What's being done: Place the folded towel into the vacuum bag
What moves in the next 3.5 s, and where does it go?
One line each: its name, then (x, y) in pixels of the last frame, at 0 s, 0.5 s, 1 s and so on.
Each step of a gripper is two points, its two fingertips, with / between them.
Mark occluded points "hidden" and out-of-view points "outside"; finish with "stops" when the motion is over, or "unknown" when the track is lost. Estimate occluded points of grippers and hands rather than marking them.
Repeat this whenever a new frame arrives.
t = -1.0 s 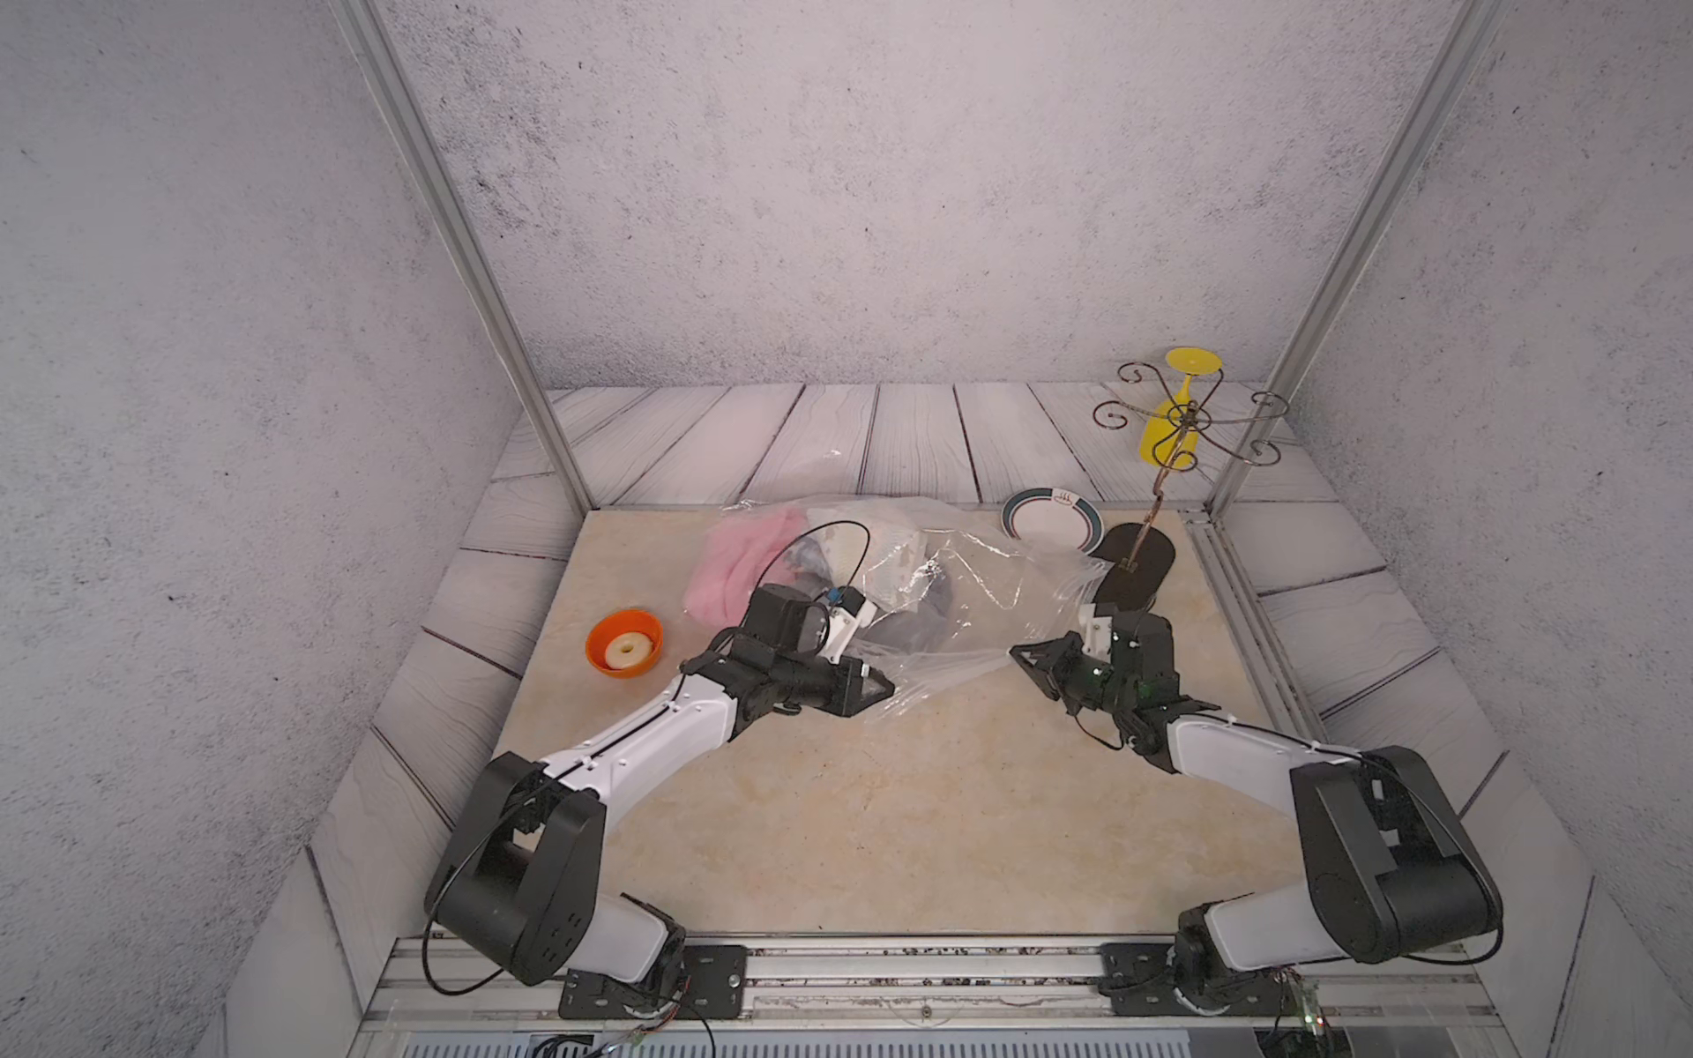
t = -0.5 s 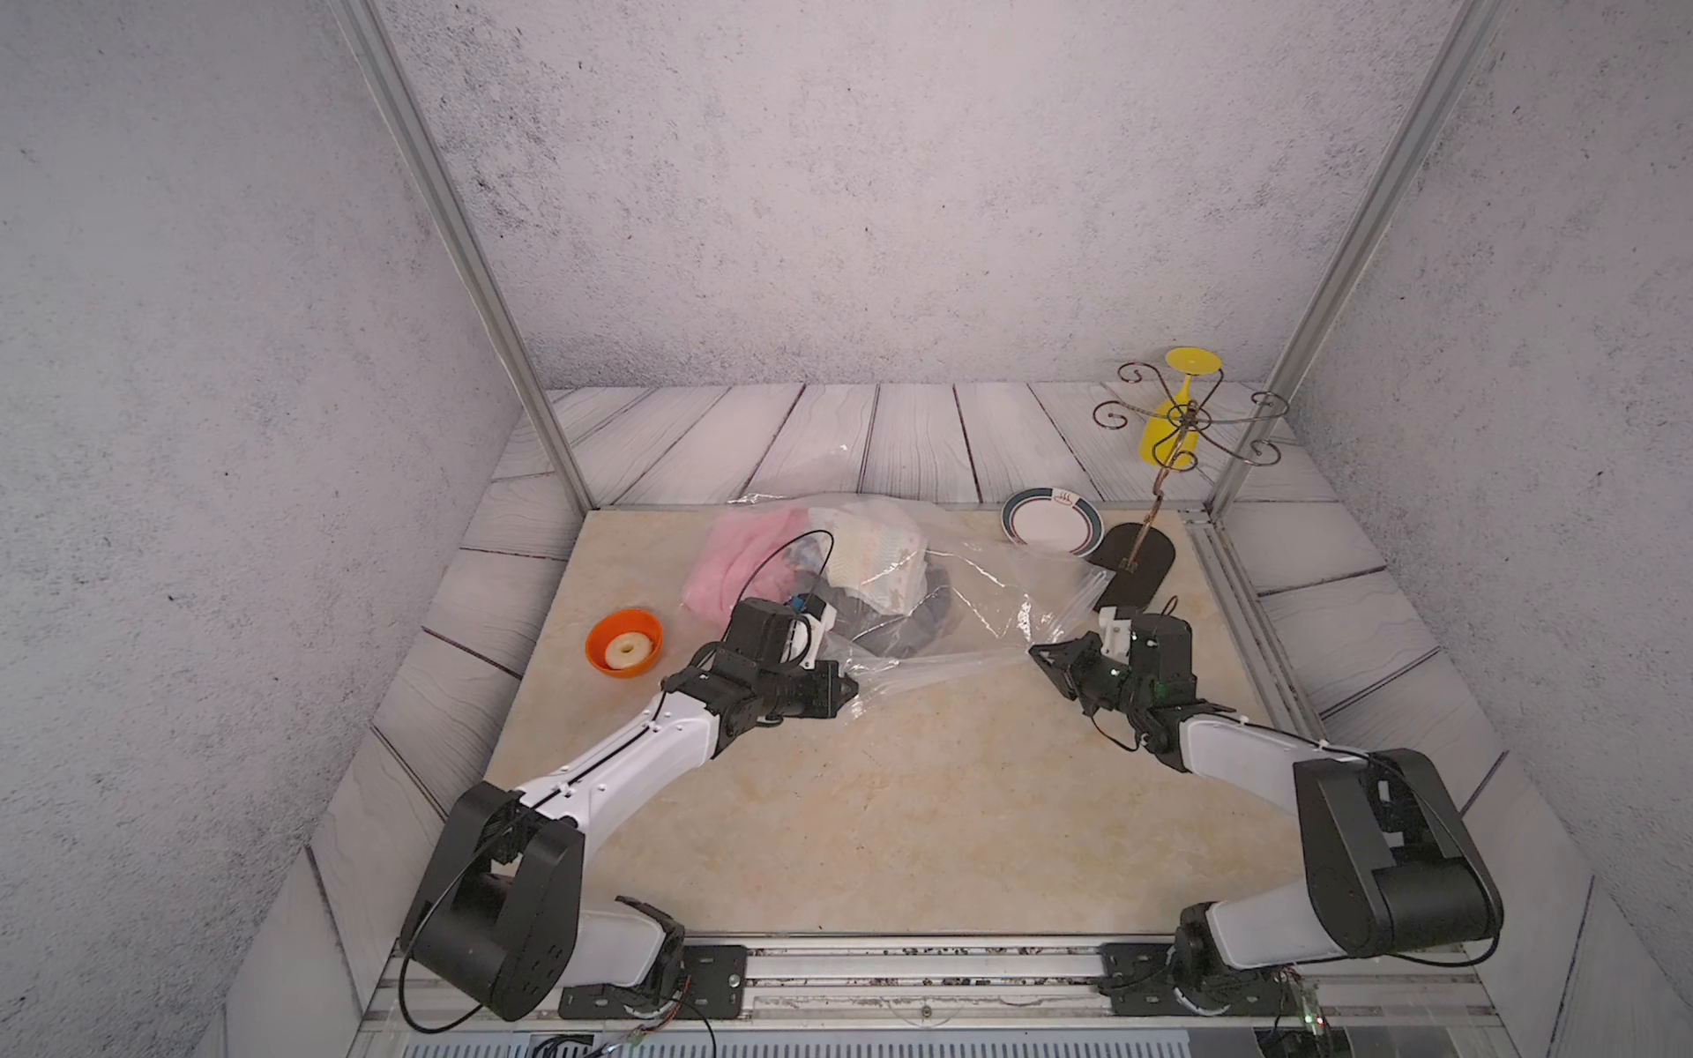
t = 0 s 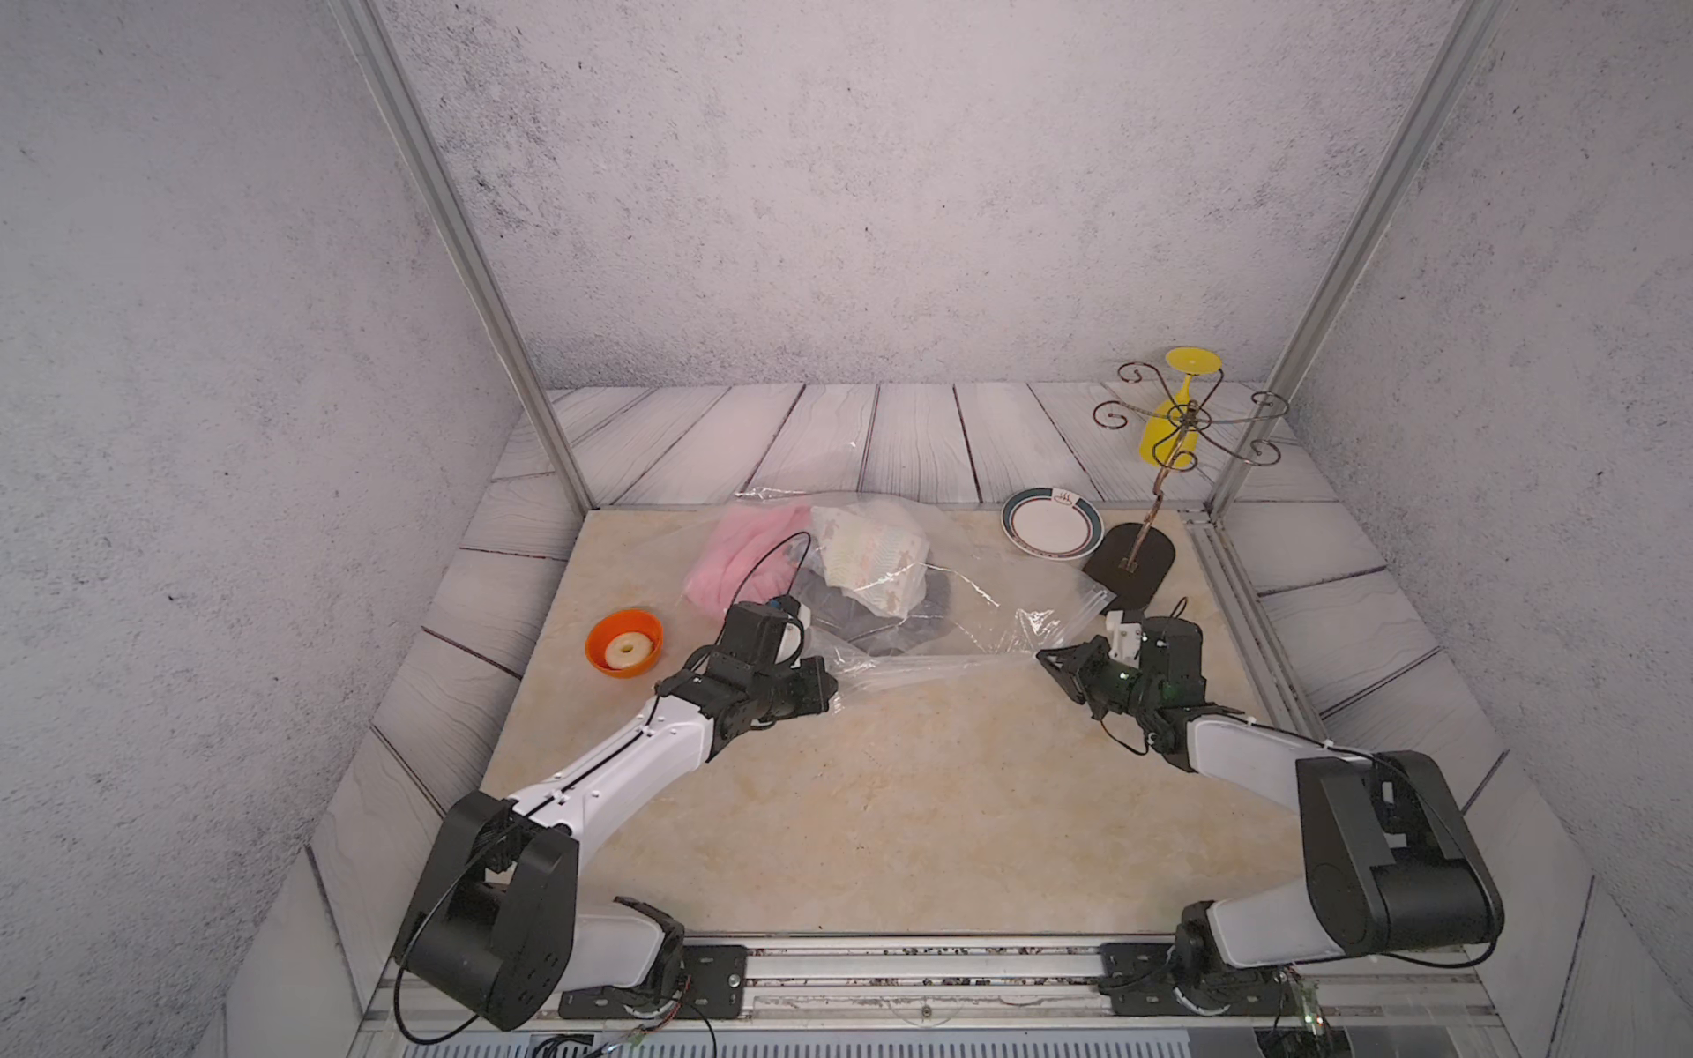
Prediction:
clear plastic vacuum bag: (884, 587) (861, 591) (852, 598) (850, 597) (841, 595) (836, 598) (831, 611) (831, 613)
gray folded towel: (870, 598) (855, 601) (846, 603) (845, 604) (838, 606) stops
robot's left gripper: (827, 686)/(828, 686) (793, 693)/(794, 692) (733, 703)/(782, 682) (686, 693)/(756, 671) (672, 658)/(741, 639) (625, 652)/(696, 638) (620, 673)/(686, 659) (637, 653)/(703, 644)
robot's right gripper: (1047, 655)/(1048, 658) (1082, 656)/(1084, 659) (1142, 638)/(1158, 670) (1200, 643)/(1247, 677) (1142, 640)/(1210, 660) (1121, 643)/(1188, 653) stops

